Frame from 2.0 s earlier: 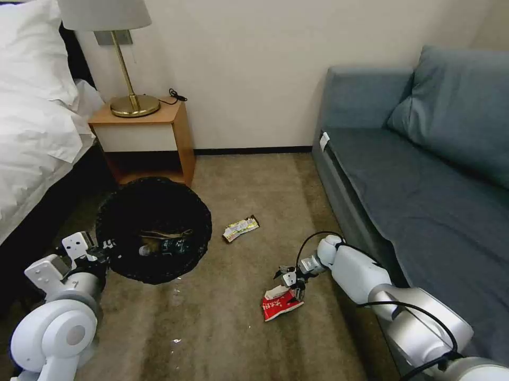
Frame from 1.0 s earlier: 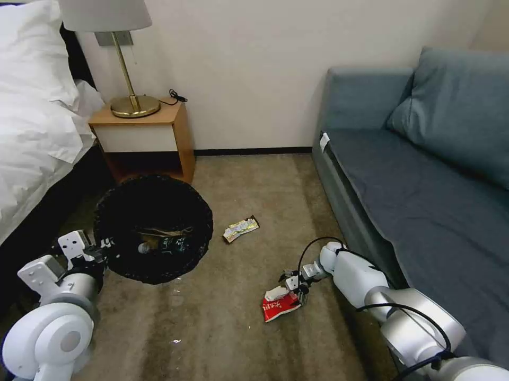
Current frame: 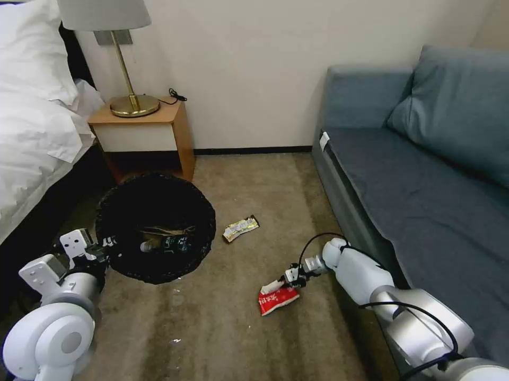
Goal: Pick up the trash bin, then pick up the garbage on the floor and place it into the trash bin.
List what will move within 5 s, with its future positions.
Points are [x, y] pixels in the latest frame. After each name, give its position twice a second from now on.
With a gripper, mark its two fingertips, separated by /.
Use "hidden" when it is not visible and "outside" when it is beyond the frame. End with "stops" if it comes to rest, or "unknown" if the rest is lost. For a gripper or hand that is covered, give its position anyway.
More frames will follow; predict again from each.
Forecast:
trash bin with black liner: [156, 229] [156, 228] [155, 228] [152, 230] [155, 232] [157, 234] [158, 234] [158, 234] [156, 234] [151, 234] [143, 232]
red and white snack bag: [278, 298] [279, 276] [288, 217] [269, 144] [179, 160] [151, 195] [158, 210] [159, 216] [168, 229] [180, 228] [174, 226]
robot's left gripper: [114, 233]/[114, 232] [113, 231]/[113, 231] [113, 232]/[113, 231] [110, 233]/[110, 233] [112, 237]/[113, 237] [114, 238]/[114, 238] [115, 237]/[115, 237] [115, 237]/[115, 237] [115, 238]/[115, 237] [105, 239]/[105, 239] [95, 237]/[95, 237]
robot's right gripper: [281, 281]/[283, 287] [282, 275]/[282, 276] [309, 222]/[309, 222] [290, 135]/[289, 136] [197, 168]/[197, 168] [170, 195]/[170, 195] [180, 209]/[180, 209] [179, 211]/[179, 211] [174, 197]/[170, 218] [223, 108]/[195, 137] [293, 155]/[261, 165]

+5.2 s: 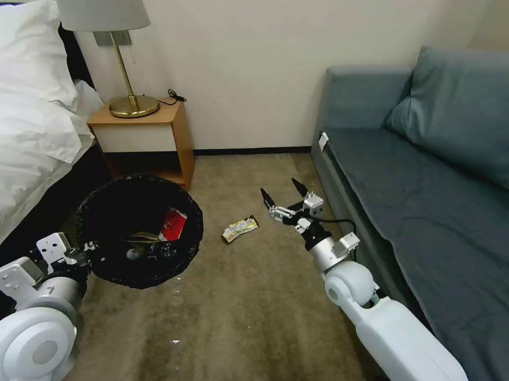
trash bin with black liner: [140, 232] [141, 232] [142, 231] [142, 231] [142, 231] [143, 231] [143, 230] [145, 230] [148, 228] stops
red and white snack bag: [172, 225] [173, 225] [174, 225] [175, 225] [176, 224] [176, 224] [177, 223] [178, 223] [181, 222] stops
yellow snack wrapper: [240, 229] [240, 231] [239, 239] [239, 249] [239, 261] [238, 275] [238, 291] [238, 300] stops
robot's left gripper: [95, 238]/[96, 238] [96, 239]/[96, 238] [97, 239]/[97, 238] [97, 239]/[98, 239] [98, 238]/[98, 238] [99, 239]/[99, 239] [99, 238]/[99, 238] [101, 237]/[101, 237] [105, 236]/[105, 236] [109, 236]/[109, 236] [110, 235]/[110, 235]
robot's right gripper: [293, 178]/[263, 189] [292, 186]/[262, 198] [287, 187]/[258, 200] [284, 189]/[255, 203] [282, 190]/[254, 204] [279, 192]/[251, 208] [277, 197]/[250, 214] [272, 212]/[252, 239] [249, 263]/[252, 293] [234, 273]/[245, 300] [233, 280]/[245, 306]

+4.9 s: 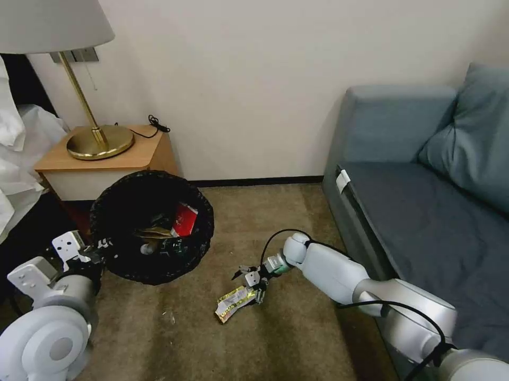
robot's right gripper: [234, 279]/[247, 305] [232, 288]/[244, 313] [227, 284]/[239, 309] [229, 285]/[240, 310] [232, 286]/[242, 308] [236, 292]/[239, 301] [238, 300]/[238, 300] [241, 293]/[242, 294] [238, 283]/[244, 298] [241, 276]/[249, 301] [242, 276]/[249, 301]

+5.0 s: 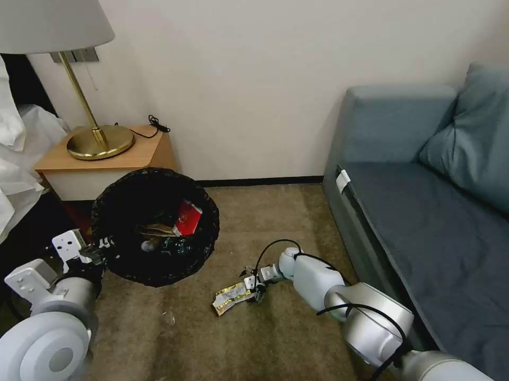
trash bin with black liner: [155, 227] [156, 227] [157, 227] [157, 226] [156, 226] [156, 226] [153, 230] [150, 235] [146, 239] [157, 247] [165, 252]
red and white snack bag: [188, 218] [188, 218] [188, 218] [189, 217] [188, 217] [188, 218] [182, 223] [177, 227] [171, 232] [179, 241] [186, 246]
yellow snack wrapper: [235, 296] [237, 295] [234, 296] [235, 294] [238, 286] [245, 259] [261, 231] [276, 204] [292, 176] [242, 168] [197, 175]
robot's left gripper: [111, 232]/[111, 232] [112, 232]/[112, 232] [112, 231]/[113, 231] [112, 231]/[113, 231] [112, 230]/[112, 230] [112, 231]/[112, 231] [111, 233]/[111, 233] [99, 234]/[99, 234] [102, 243]/[102, 243] [121, 254]/[121, 254] [126, 255]/[127, 255]
robot's right gripper: [242, 276]/[249, 301] [247, 275]/[253, 298] [248, 282]/[251, 294] [251, 293]/[251, 293] [251, 286]/[251, 286] [259, 264]/[259, 264] [272, 253]/[272, 253] [303, 226]/[303, 226] [306, 192]/[306, 192] [262, 172]/[262, 172] [221, 194]/[221, 194]

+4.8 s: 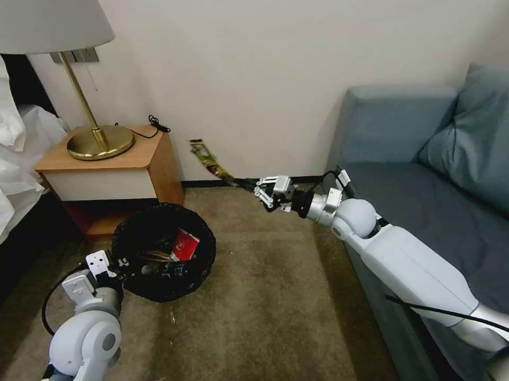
trash bin with black liner: [164, 252] [168, 251] [170, 249] [171, 247] [172, 247] [173, 253] [175, 259] [176, 266] [175, 273] stops
red and white snack bag: [185, 246] [187, 245] [190, 242] [192, 239] [194, 237] [197, 246] [201, 254] [203, 263] [201, 270] [198, 267] [196, 265]
yellow snack wrapper: [212, 163] [175, 194] [161, 218] [164, 238] [166, 256] [172, 264] [177, 273] [181, 281] [180, 287] [179, 285] [177, 283]
robot's left gripper: [124, 255]/[124, 255] [130, 253]/[130, 253] [132, 251]/[132, 251] [131, 248]/[132, 248] [132, 247]/[132, 246] [135, 255]/[135, 255] [154, 267]/[154, 267] [147, 283]/[147, 283] [146, 290]/[146, 290] [135, 291]/[147, 281] [114, 290]/[144, 269]
robot's right gripper: [237, 182]/[237, 182] [203, 211]/[203, 211] [186, 226]/[186, 226] [180, 240]/[180, 240] [177, 235]/[175, 247] [224, 168]/[211, 203] [307, 138]/[278, 158] [304, 152]/[276, 172] [303, 162]/[275, 183] stops

